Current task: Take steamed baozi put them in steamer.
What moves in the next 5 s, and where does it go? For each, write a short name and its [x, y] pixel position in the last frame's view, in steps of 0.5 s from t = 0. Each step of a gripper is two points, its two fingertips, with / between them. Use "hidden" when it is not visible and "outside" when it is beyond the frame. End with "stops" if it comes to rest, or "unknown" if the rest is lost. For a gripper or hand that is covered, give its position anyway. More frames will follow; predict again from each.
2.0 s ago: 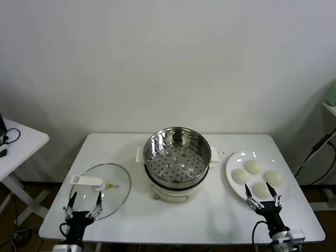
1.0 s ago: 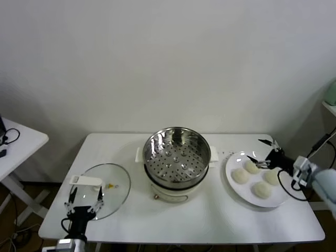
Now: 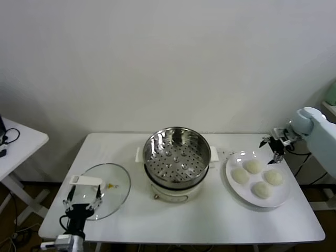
white baozi: [254, 166] [254, 166] [254, 166] [253, 166] [253, 164] [249, 138] [218, 120] [191, 133] [178, 142] [177, 146] [176, 146]
robot's left gripper: [74, 187]/[98, 186] [73, 189]/[97, 187] [73, 191]/[97, 189] [73, 192]/[97, 189] [72, 192]/[96, 190] [73, 192]/[97, 190] [73, 192]/[97, 190] [70, 193]/[95, 191] [71, 193]/[95, 191] [70, 195]/[94, 194] [70, 197]/[94, 195]
robot's right gripper: [257, 149]/[265, 166] [252, 157]/[260, 173] [250, 159]/[258, 174] [250, 161]/[256, 174] [249, 157]/[255, 169] [239, 125]/[249, 137] [203, 119]/[217, 126] [174, 134]/[190, 138] [171, 143]/[186, 146] stops

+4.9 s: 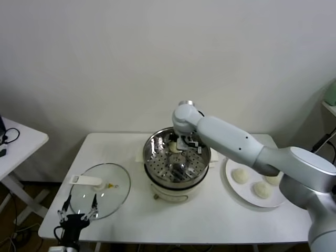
white baozi: [240, 176] [240, 176] [240, 176] [240, 176] [240, 176] [239, 175] [239, 175] [239, 173] [239, 154] [220, 135] [186, 140]
robot's left gripper: [69, 197]/[94, 195] [71, 196]/[95, 194] [74, 192]/[98, 191] [75, 191]/[99, 190] [74, 193]/[97, 192] [73, 193]/[97, 191] [74, 193]/[98, 192] [75, 193]/[98, 192] [76, 192]/[100, 191] [82, 188]/[106, 187] [81, 188]/[104, 188]
robot's right gripper: [168, 146]/[186, 148] [179, 134]/[197, 141] [213, 127]/[223, 145] [242, 152]/[248, 171] [240, 164]/[246, 182] [236, 167]/[241, 184] [236, 168]/[241, 185] [237, 167]/[241, 181] [238, 147]/[240, 161] [215, 125]/[217, 140] [177, 135]/[179, 150]

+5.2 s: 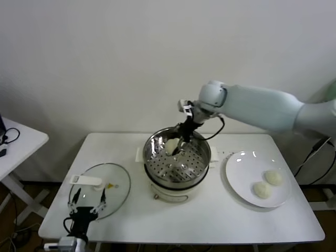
white baozi: [172, 147] [167, 152] [162, 157] [161, 158] stops
robot's left gripper: [80, 190]/[103, 189] [78, 191]/[101, 190] [77, 192]/[101, 191] [77, 192]/[100, 191] [77, 191]/[100, 191] [78, 190]/[102, 190] [76, 193]/[100, 193] stops
robot's right gripper: [168, 144]/[170, 159] [158, 154]/[160, 168] [159, 152]/[160, 166] [158, 150]/[160, 167] [176, 137]/[181, 155] [229, 144]/[238, 163] [258, 169]/[268, 188] [262, 178]/[271, 197] [258, 181]/[267, 199] [256, 183]/[264, 199] [256, 178]/[263, 193]

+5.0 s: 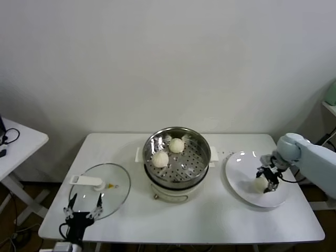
white baozi: [261, 185] [242, 148] [212, 138] [192, 150] [184, 166] [184, 172] [184, 172] [184, 171] stops
robot's left gripper: [75, 195]/[99, 194] [76, 195]/[100, 195] [76, 197]/[100, 197] [76, 199]/[99, 199] [76, 200]/[100, 201] [77, 200]/[101, 201] [79, 199]/[103, 200] [79, 198]/[102, 199] [81, 197]/[104, 198] [87, 194]/[110, 196] [88, 192]/[111, 194]
robot's right gripper: [256, 178]/[263, 193] [240, 140]/[251, 153] [200, 133]/[217, 139] [175, 153]/[193, 153] [174, 168]/[191, 165] [176, 176]/[193, 171] [174, 176]/[194, 170] [173, 168]/[193, 162] [193, 147]/[214, 152] [241, 137]/[254, 156] [274, 157]/[283, 176]

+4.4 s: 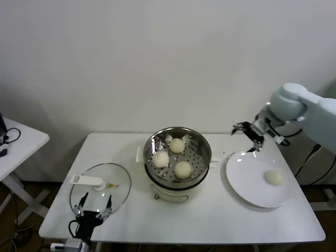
white baozi: [274, 177] [274, 177] [274, 177] [274, 177] [274, 177] [274, 175] [265, 159] [233, 131] [201, 133] [191, 147] [195, 151]
robot's left gripper: [86, 194]/[108, 196] [88, 192]/[111, 195] [86, 194]/[109, 195] [87, 193]/[110, 195] [87, 194]/[110, 196] [86, 195]/[109, 196] [88, 193]/[111, 195] [91, 191]/[114, 193] [90, 189]/[113, 191] [90, 191]/[113, 192] [89, 192]/[112, 193]
robot's right gripper: [231, 136]/[246, 154] [269, 152]/[279, 171] [279, 168]/[288, 187] [272, 169]/[280, 187] [269, 171]/[277, 188] [271, 171]/[277, 185] [265, 156]/[268, 170] [232, 124]/[234, 138] [199, 127]/[201, 141] [190, 142]/[193, 156] [193, 146]/[196, 160]

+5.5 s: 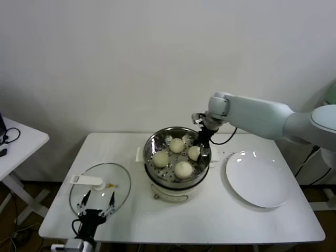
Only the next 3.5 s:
robot's left gripper: [89, 192]/[112, 193] [89, 192]/[112, 193] [90, 189]/[112, 190] [89, 187]/[112, 188] [88, 184]/[111, 184] [86, 184]/[110, 185] [83, 183]/[106, 183] [81, 182]/[105, 181]
robot's right gripper: [193, 148]/[197, 162] [192, 147]/[197, 162] [190, 137]/[195, 154] [199, 133]/[201, 151] [215, 129]/[211, 148] [219, 125]/[208, 143] [228, 134]/[211, 146] [240, 160]/[220, 166]

